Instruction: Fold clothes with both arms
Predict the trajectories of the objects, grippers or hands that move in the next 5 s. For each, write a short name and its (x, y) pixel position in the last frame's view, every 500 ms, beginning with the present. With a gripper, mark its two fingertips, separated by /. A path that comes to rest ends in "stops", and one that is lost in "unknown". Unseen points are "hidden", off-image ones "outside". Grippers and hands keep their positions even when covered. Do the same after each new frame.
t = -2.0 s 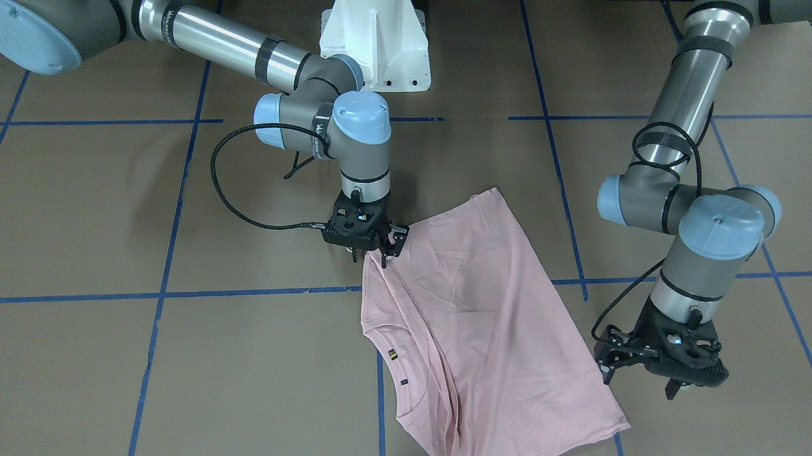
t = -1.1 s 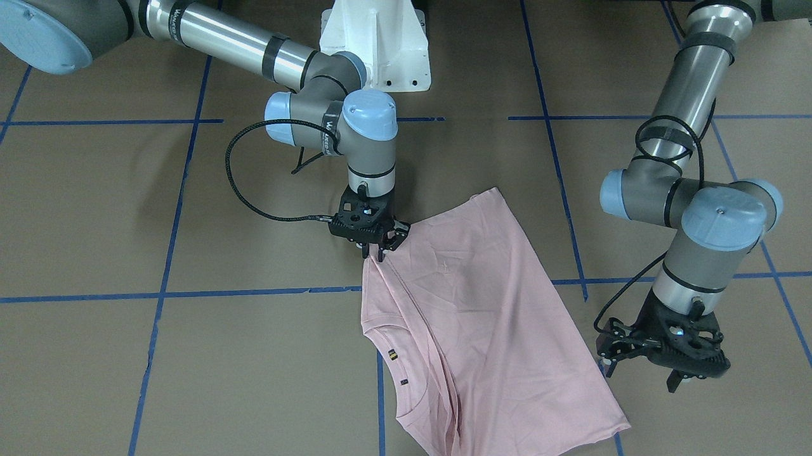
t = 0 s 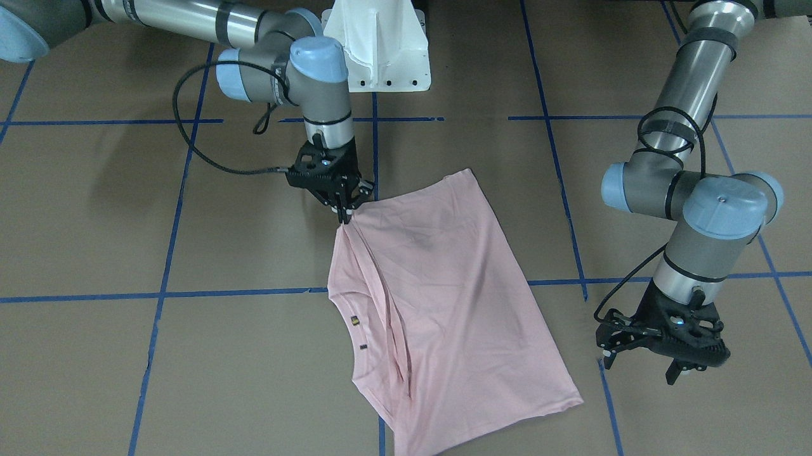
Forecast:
pink t-shirt: (444, 317) (427, 291) (411, 265) (398, 246) (398, 246) (398, 246) (398, 246) (398, 246) (397, 246) (396, 246) (390, 212)
robot's left gripper: (665, 382)/(608, 366) (653, 377)/(596, 361) (597, 315)/(545, 300) (526, 190)/(484, 178) (479, 152)/(457, 151) (470, 141)/(452, 141) (470, 136)/(452, 136) (469, 135)/(452, 134) (463, 134)/(455, 133) (457, 132)/(456, 132) (450, 87)/(449, 87)
robot's right gripper: (347, 222)/(345, 222) (339, 148)/(338, 147) (341, 135)/(340, 135) (340, 135)/(339, 135) (340, 134)/(338, 134) (340, 134)/(338, 134) (339, 135)/(337, 135) (337, 135)/(336, 135) (337, 135)/(335, 135) (334, 136)/(332, 136) (324, 119)/(323, 119)

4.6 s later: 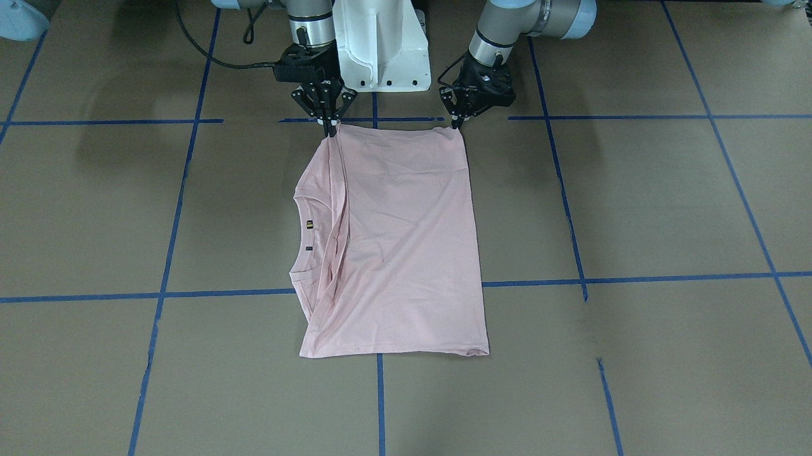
pink t-shirt: (396, 246) (387, 199) (380, 158) (382, 178) (385, 198) (392, 212) (395, 219) stops
robot's left gripper: (454, 127)/(454, 127) (446, 63)/(446, 63) (443, 39)/(442, 39) (453, 86)/(453, 85) (457, 122)/(457, 122) (483, 214)/(482, 214) (555, 297)/(528, 294) (589, 287)/(534, 273) (708, 280)/(646, 257) outside outside
robot's right gripper: (332, 136)/(331, 136) (316, 100)/(315, 100) (305, 72)/(304, 72) (312, 118)/(310, 117) (316, 172)/(314, 171) (334, 245)/(325, 243) (336, 322)/(288, 314) (303, 321)/(248, 317) (135, 298)/(68, 308) outside outside

